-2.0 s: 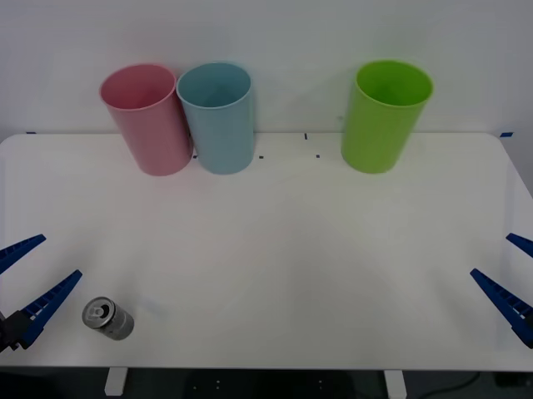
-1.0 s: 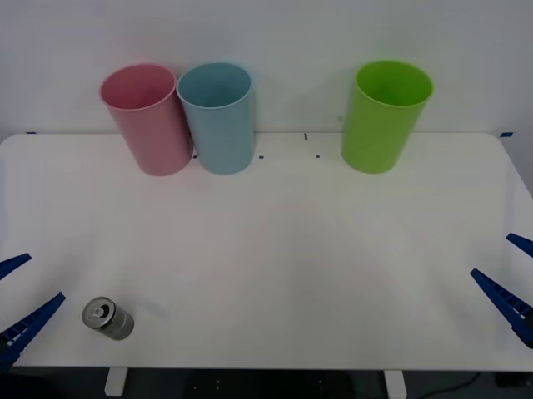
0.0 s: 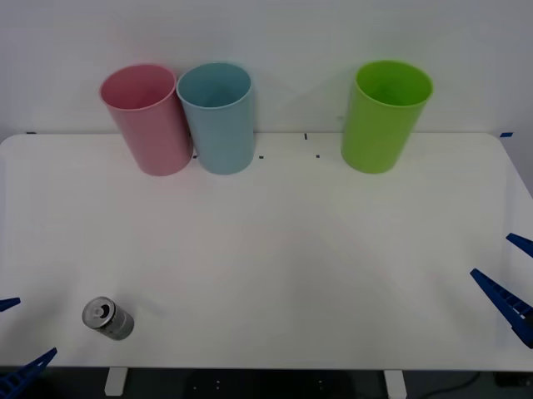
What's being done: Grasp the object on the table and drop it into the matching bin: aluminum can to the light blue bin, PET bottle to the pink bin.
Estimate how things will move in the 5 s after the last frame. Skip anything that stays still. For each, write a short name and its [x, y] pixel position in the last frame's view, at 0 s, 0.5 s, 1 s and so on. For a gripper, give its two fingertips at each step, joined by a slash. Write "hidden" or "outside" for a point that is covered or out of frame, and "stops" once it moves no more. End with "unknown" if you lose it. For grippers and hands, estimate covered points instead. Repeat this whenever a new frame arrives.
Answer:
aluminum can: [108, 318] [108, 318] [108, 318] [108, 318] [108, 318] [108, 318] [108, 318] [108, 318] [110, 315] [112, 305] [110, 291]
robot's left gripper: [52, 351]/[19, 304] [70, 358]/[38, 317] [89, 359]/[55, 320] [106, 351]/[71, 315] [121, 342]/[88, 307] [138, 334]/[104, 302] [148, 325]/[114, 295] [149, 323]/[115, 294] [137, 312]/[124, 301] [129, 304]/[126, 301] [132, 285]/[129, 283]

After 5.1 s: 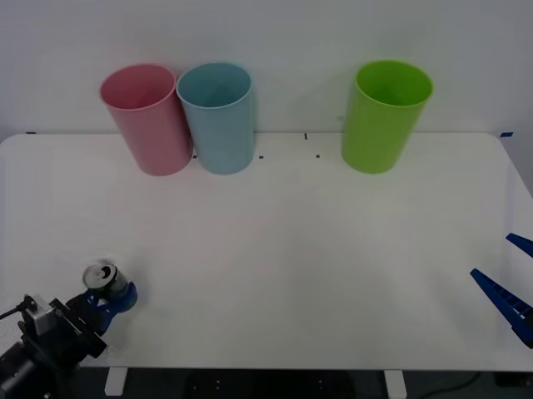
aluminum can: [110, 288] [90, 262] [105, 216] [133, 168] [162, 120] [180, 76] [191, 51] [202, 38] [209, 33] [211, 33] hidden
robot's left gripper: [130, 278]/[127, 276] [110, 254]/[107, 252] [126, 207]/[123, 205] [151, 162]/[148, 161] [177, 118]/[173, 118] [193, 73]/[189, 73] [202, 49]/[199, 49] [211, 38]/[207, 38] [214, 33]/[210, 33] [223, 33]/[202, 33] [238, 35]/[189, 37]

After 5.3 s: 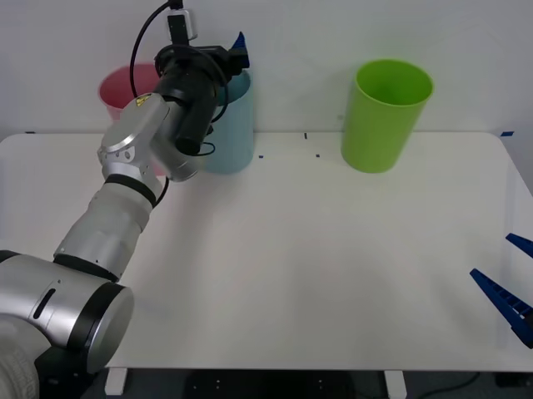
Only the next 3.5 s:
robot's left gripper: [238, 35]/[190, 38] [228, 43]/[181, 47] [210, 75]/[166, 75] [183, 120]/[139, 110] [146, 155]/[100, 136] [99, 187]/[55, 162] [75, 226]/[33, 195] [64, 251]/[22, 222]

